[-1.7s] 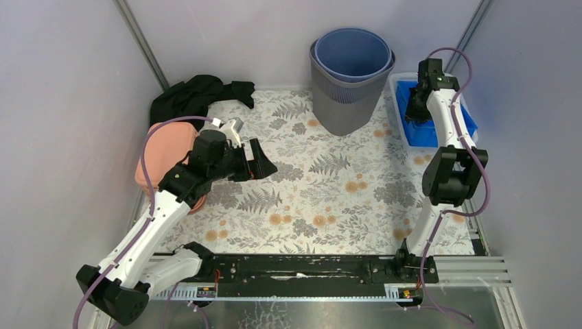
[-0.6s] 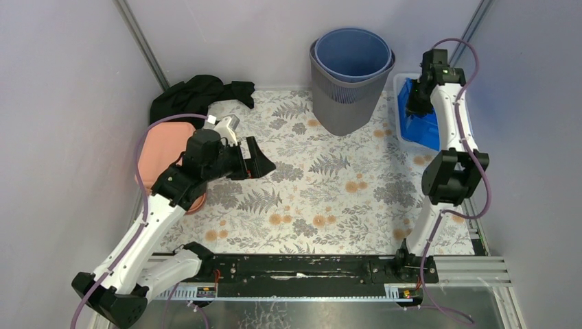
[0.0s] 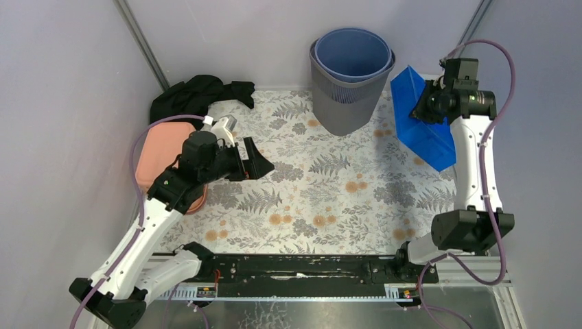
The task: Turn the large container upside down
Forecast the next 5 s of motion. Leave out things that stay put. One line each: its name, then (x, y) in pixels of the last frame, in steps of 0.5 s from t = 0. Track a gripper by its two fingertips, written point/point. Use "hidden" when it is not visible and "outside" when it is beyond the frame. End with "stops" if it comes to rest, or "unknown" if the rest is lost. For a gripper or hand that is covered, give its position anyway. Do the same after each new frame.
blue plastic basket: (427, 119) (420, 128) (406, 137) (384, 144) (361, 143) (340, 137) (316, 137) (306, 142) (304, 145) stops
white perforated basket: (432, 115) (430, 115) (426, 115) (419, 115) (413, 115) stops
robot's right gripper: (411, 115)/(413, 116) (408, 124)/(410, 126) (396, 144)/(398, 145) (385, 153)/(387, 154) (373, 154)/(374, 155) (358, 149)/(359, 149) (332, 146)/(334, 146) (319, 148)/(320, 149) (316, 151)/(318, 151) stops

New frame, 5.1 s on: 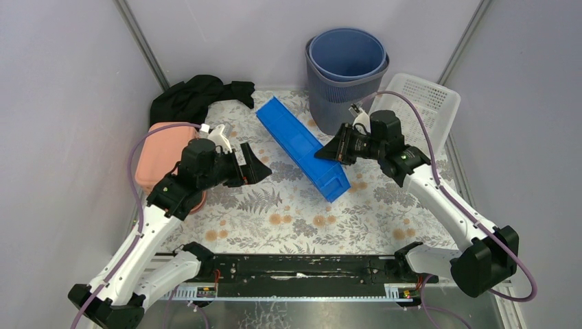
blue plastic basket: (303, 149) (305, 151) (305, 150) (305, 148) (304, 147) (304, 146) (303, 145) (297, 145) (290, 145) (282, 145) (274, 144)
robot's right gripper: (315, 155)/(317, 155) (315, 156)/(317, 156) (315, 156)/(316, 157) (314, 155)/(315, 156) (317, 156)/(318, 157) (313, 155)/(313, 156) (309, 156)/(309, 157) (302, 157)/(303, 158) (294, 156)/(295, 157) (286, 154)/(286, 156) (281, 153)/(281, 154)

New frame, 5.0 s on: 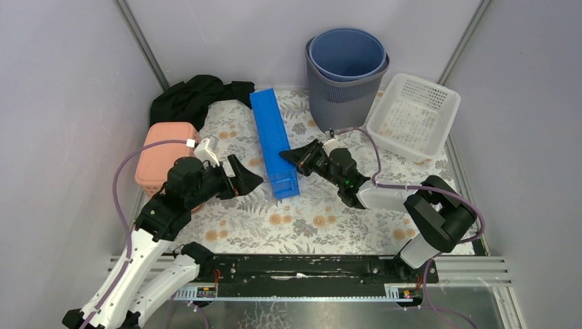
blue plastic basket: (274, 144) (268, 140) (263, 136) (262, 136) (268, 141) (270, 142) (272, 144) (269, 140) (263, 132) (255, 123) (249, 119)
robot's left gripper: (243, 182)/(262, 178) (241, 178)/(261, 174) (239, 173)/(260, 168) (239, 173)/(259, 168) stops
robot's right gripper: (280, 153)/(281, 154) (275, 151)/(275, 152) (263, 146)/(263, 147) (272, 145)/(272, 147) (281, 153)/(280, 154) (289, 159)/(288, 163) (293, 160)/(293, 164) (291, 164)/(292, 167) (284, 150)/(284, 153) (281, 139)/(281, 141) (276, 136)/(277, 137)

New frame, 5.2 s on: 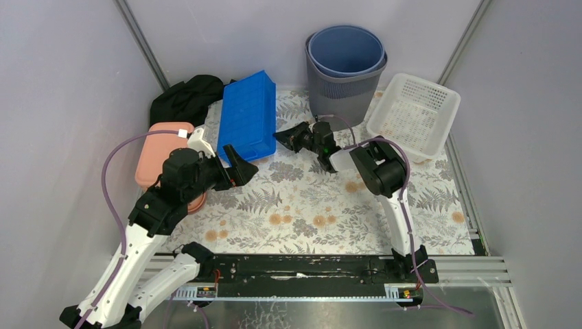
robot's left gripper: (234, 171)/(256, 167) (232, 173)/(255, 169) (230, 174)/(253, 170) (229, 173)/(252, 169) (229, 173)/(252, 169) (231, 172)/(254, 168) (233, 172)/(256, 167) (243, 171)/(265, 166) (249, 172)/(271, 167) (249, 167)/(270, 161) (248, 176)/(269, 167)
robot's right gripper: (275, 134)/(275, 136) (273, 135)/(273, 136) (274, 137)/(274, 139) (275, 142)/(276, 144) (273, 141)/(275, 144) (279, 140)/(286, 147) (290, 148)/(304, 157) (315, 183)/(329, 187) (325, 197)/(339, 199) (327, 194)/(341, 200) (333, 198)/(346, 202)

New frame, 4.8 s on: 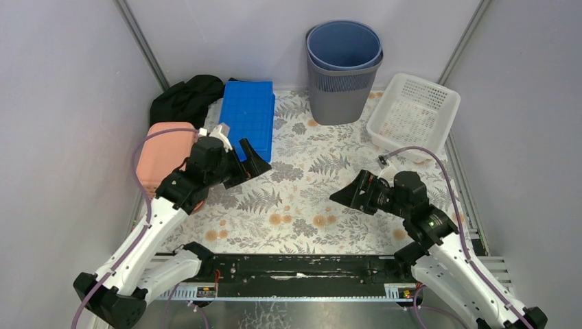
white perforated basket: (414, 116) (414, 116) (414, 116) (414, 116) (414, 116) (414, 116) (414, 116) (414, 116) (413, 117) (410, 122) (406, 135)
robot's left gripper: (249, 174)/(269, 165) (246, 178)/(266, 169) (247, 190)/(266, 181) (247, 193)/(265, 184) (251, 187)/(270, 179) (251, 182)/(270, 176) (252, 182)/(272, 177) (253, 183)/(273, 179) (254, 183)/(274, 180) stops
robot's right gripper: (331, 196)/(345, 201) (328, 197)/(342, 201) (327, 197)/(341, 199) (326, 196)/(343, 197) (330, 197)/(349, 199) (338, 159)/(363, 161) (354, 134)/(379, 136) (357, 129)/(379, 131) (361, 130)/(380, 133) (361, 146)/(380, 149) (366, 161)/(384, 166)

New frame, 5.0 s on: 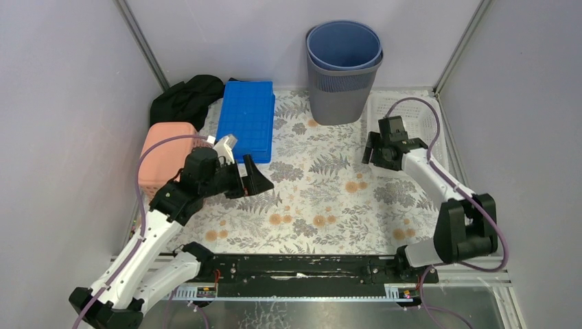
white perforated basket: (406, 134) (402, 153) (391, 167) (382, 169) (380, 168) (382, 166) (378, 164) (360, 157) (336, 152) (312, 152) (312, 150)
robot's left gripper: (254, 188)/(273, 184) (252, 195)/(270, 192) (251, 197)/(268, 193) (250, 198)/(267, 195) (249, 201)/(266, 198) stops
robot's right gripper: (366, 161)/(384, 165) (359, 182)/(376, 186) (338, 204)/(355, 206) (332, 180)/(346, 179) (341, 174)/(351, 173) (345, 176)/(349, 175) (348, 164)/(351, 164) (340, 161)/(343, 161) (325, 152)/(328, 153) (310, 150)/(312, 151) (320, 141)/(321, 143)

